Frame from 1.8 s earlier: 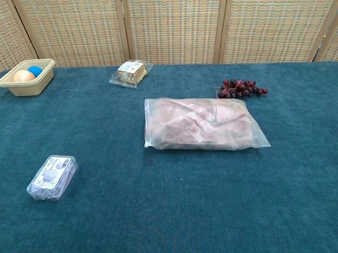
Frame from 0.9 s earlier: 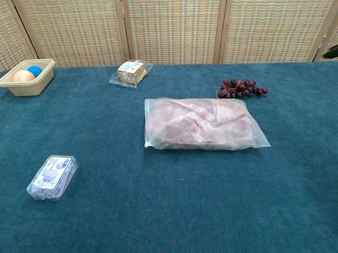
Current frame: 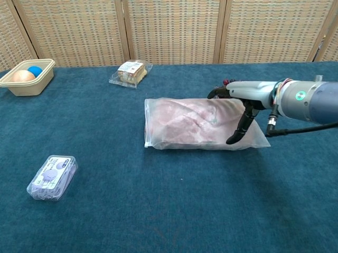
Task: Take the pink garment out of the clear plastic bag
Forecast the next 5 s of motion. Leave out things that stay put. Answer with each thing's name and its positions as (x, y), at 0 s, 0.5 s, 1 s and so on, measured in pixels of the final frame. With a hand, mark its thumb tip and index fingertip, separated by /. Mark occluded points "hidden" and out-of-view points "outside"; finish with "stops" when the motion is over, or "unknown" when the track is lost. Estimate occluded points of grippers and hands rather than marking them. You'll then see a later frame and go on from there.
pink floral garment: (200, 123) (200, 125) (196, 120) (181, 110) (165, 107) (154, 107) (153, 107) (152, 108) (153, 108) (153, 106) (154, 106)
clear plastic zip bag: (203, 124) (203, 126) (199, 121) (183, 112) (167, 108) (156, 108) stops
left robot hand: outside outside outside outside outside (63, 110)/(77, 82) (82, 112)/(96, 84) (93, 114)/(111, 82) (102, 117)/(121, 82) (102, 114)/(118, 82) (100, 109)/(117, 81)
right robot hand: (227, 142)/(208, 98) (219, 145)/(203, 101) (211, 132)/(204, 101) (198, 121)/(190, 91) (183, 118)/(176, 87) (173, 118)/(165, 86) (171, 119)/(163, 86) (169, 119)/(162, 86) (167, 119)/(160, 86) (169, 117)/(162, 84) (170, 118)/(164, 85)

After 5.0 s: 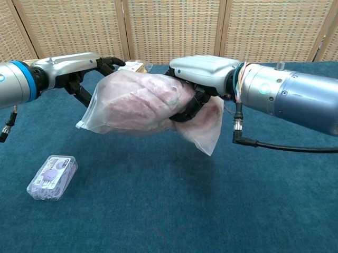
pink floral garment: (154, 106) (160, 119) (157, 114) (156, 110) (155, 110) (154, 110) (152, 106) (150, 105) (151, 106) stops
clear plastic zip bag: (154, 106) (160, 121) (158, 116) (157, 113) (156, 112) (155, 113) (152, 109) (150, 108) (156, 109) (160, 110) (163, 110)
left robot hand: (100, 109)/(117, 81) (112, 110)/(126, 82) (115, 98)/(126, 71) (117, 91)/(128, 64) (119, 91)/(129, 65) (118, 95)/(129, 67) (119, 94)/(128, 64) (117, 92)/(127, 63) (115, 90)/(123, 66) (113, 89)/(122, 67) (112, 88)/(121, 67)
right robot hand: (170, 118)/(164, 85) (245, 137)/(207, 87) (260, 148)/(209, 117) (239, 160)/(185, 145) (224, 162)/(173, 149) (217, 161)/(169, 152) (210, 157)/(162, 145) (201, 156)/(161, 145) (205, 153)/(171, 143) (203, 151)/(177, 143) (201, 149)/(180, 143)

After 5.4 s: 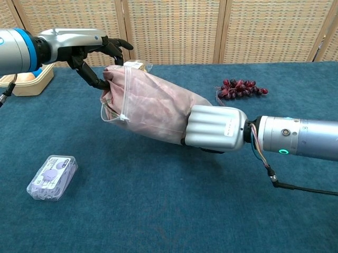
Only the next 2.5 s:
pink floral garment: (153, 105) (137, 96) (80, 86) (29, 93) (32, 111) (35, 121)
clear plastic zip bag: (164, 110) (178, 106) (209, 101) (240, 100) (249, 97) (245, 109)
left robot hand: (112, 87)/(121, 66) (92, 74)/(101, 53) (66, 57)/(77, 35) outside outside outside
right robot hand: (200, 148)/(182, 142) (216, 143)/(197, 136) (252, 133)/(233, 126) (284, 129)/(265, 120) (303, 130)/(268, 111) (328, 133)/(276, 87)

